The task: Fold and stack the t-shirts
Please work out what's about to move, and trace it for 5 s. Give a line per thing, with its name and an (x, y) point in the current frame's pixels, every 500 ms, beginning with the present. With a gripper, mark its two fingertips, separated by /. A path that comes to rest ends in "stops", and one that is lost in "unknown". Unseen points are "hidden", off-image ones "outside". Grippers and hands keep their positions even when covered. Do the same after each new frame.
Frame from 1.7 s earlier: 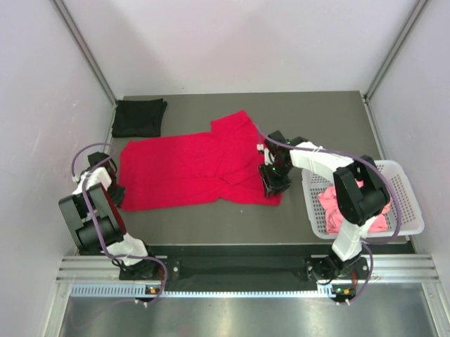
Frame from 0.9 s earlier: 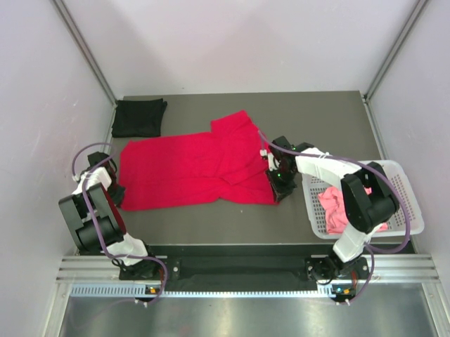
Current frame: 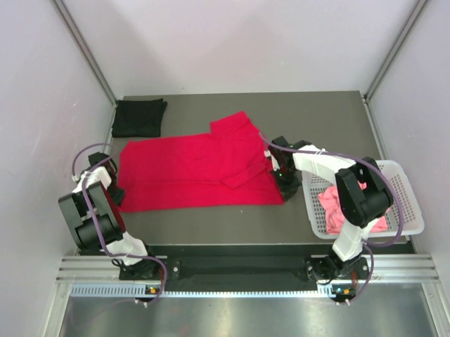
robot's left gripper: (114, 211)/(118, 206) (110, 203)/(120, 195) (136, 183)/(146, 178) (147, 181)/(157, 178) (147, 180)/(157, 178) (150, 181)/(160, 179) (145, 169)/(157, 167) (148, 149)/(159, 145) (144, 150)/(154, 145) (121, 153)/(128, 147) (126, 155)/(132, 148)
robot's right gripper: (286, 199)/(286, 199) (259, 168)/(264, 167) (238, 180)/(243, 180) (235, 188)/(240, 187) (232, 177)/(237, 176) (222, 152)/(230, 150) (248, 138)/(257, 137) (241, 105)/(253, 105) (238, 110)/(247, 111) (242, 117)/(250, 118) (245, 123)/(251, 123)

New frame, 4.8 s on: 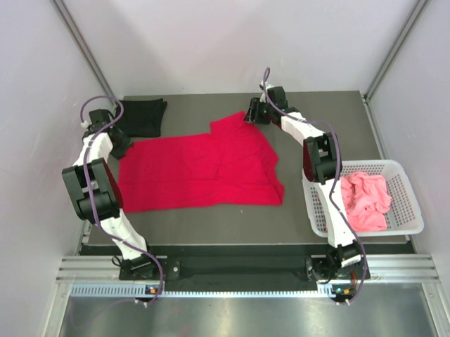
robot's left gripper: (125, 154)/(132, 148) (122, 156)/(128, 149) (120, 154)/(126, 148) (121, 156)/(127, 150) (121, 157)/(127, 150) (122, 158)/(129, 151) (117, 152)/(124, 145) (121, 146)/(129, 140) (136, 151)/(141, 147) (137, 146)/(145, 141) (134, 161)/(142, 153)

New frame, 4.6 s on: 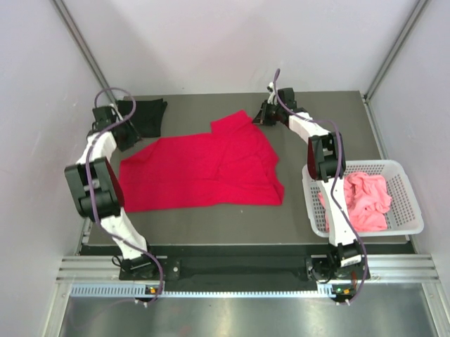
robot's left gripper: (134, 145)/(142, 139) (135, 162)/(143, 154) (133, 166)/(140, 158) (138, 171)/(142, 163) (136, 167)/(138, 165) (136, 166)/(136, 166) (122, 154)/(122, 154) (122, 152)/(122, 152) (129, 144)/(129, 144) (140, 164)/(143, 159) (141, 169)/(143, 161)
robot's right gripper: (252, 123)/(252, 123) (252, 123)/(252, 123) (252, 123)/(252, 123) (252, 123)/(252, 123) (252, 123)/(252, 123) (252, 123)/(252, 123) (259, 118)/(259, 118) (265, 116)/(265, 116) stops

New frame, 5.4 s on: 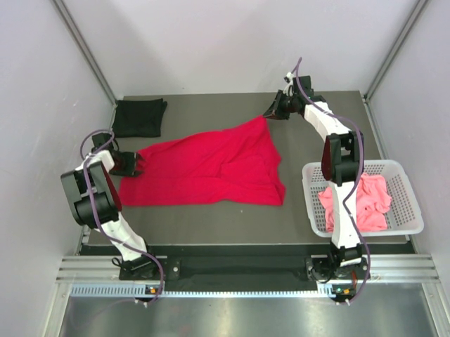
red t-shirt: (206, 167) (206, 167) (206, 167) (204, 166) (204, 166) (203, 169) (203, 174) (202, 177) stops
robot's left gripper: (143, 171)/(144, 161) (143, 169)/(144, 161) (143, 160)/(143, 160) (126, 143)/(126, 143) (127, 143)/(127, 143) (124, 146)/(124, 146) (117, 156)/(117, 156) (118, 165)/(118, 165) (118, 170)/(118, 170) (120, 178)/(120, 178) (112, 176)/(115, 171)
robot's right gripper: (263, 117)/(263, 117) (263, 117)/(263, 117) (262, 116)/(262, 116) (264, 121)/(264, 121) (268, 123)/(268, 123) (272, 131)/(272, 131) (274, 141)/(274, 141) (274, 154)/(274, 154) (270, 160)/(270, 160) (271, 169)/(271, 169) (274, 173)/(275, 174)

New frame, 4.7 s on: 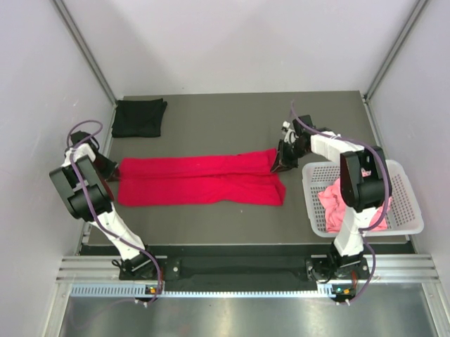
robot's left gripper: (117, 180)/(119, 177) (116, 167)/(118, 163) (136, 175)/(138, 172) (134, 180)/(137, 177) (158, 166)/(162, 164) (168, 169)/(172, 168) (170, 169)/(174, 168) stops
robot's right gripper: (271, 172)/(271, 172) (271, 157)/(274, 157) (256, 166)/(259, 166) (261, 166)/(265, 166) (233, 146)/(240, 147) (219, 154)/(226, 153) (224, 156)/(228, 155) (227, 157)/(230, 156) (230, 160)/(231, 160) (231, 164)/(232, 164) (223, 204)/(239, 198)

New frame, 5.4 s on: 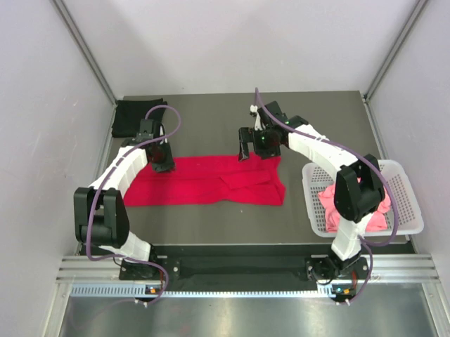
red t-shirt: (202, 179) (203, 179) (204, 178) (213, 163) (214, 161) (214, 161) (216, 159) (220, 157) (223, 154) stops
robot's left gripper: (171, 171)/(175, 170) (171, 170)/(175, 169) (170, 171)/(174, 170) (170, 173)/(174, 172) (169, 173)/(174, 172) (173, 173)/(178, 172) (171, 171)/(176, 171) (169, 168)/(173, 167) (168, 171)/(172, 170) (172, 176)/(176, 176) (173, 179)/(178, 179)
robot's right gripper: (241, 160)/(261, 158) (266, 154)/(282, 155) (274, 157)/(276, 158) (269, 119)/(273, 119) (269, 108)/(282, 111) (293, 139)/(305, 145) (289, 145)/(299, 150) (293, 147)/(294, 148) (293, 119)/(299, 121) (274, 114)/(281, 117) (271, 114)/(277, 117)

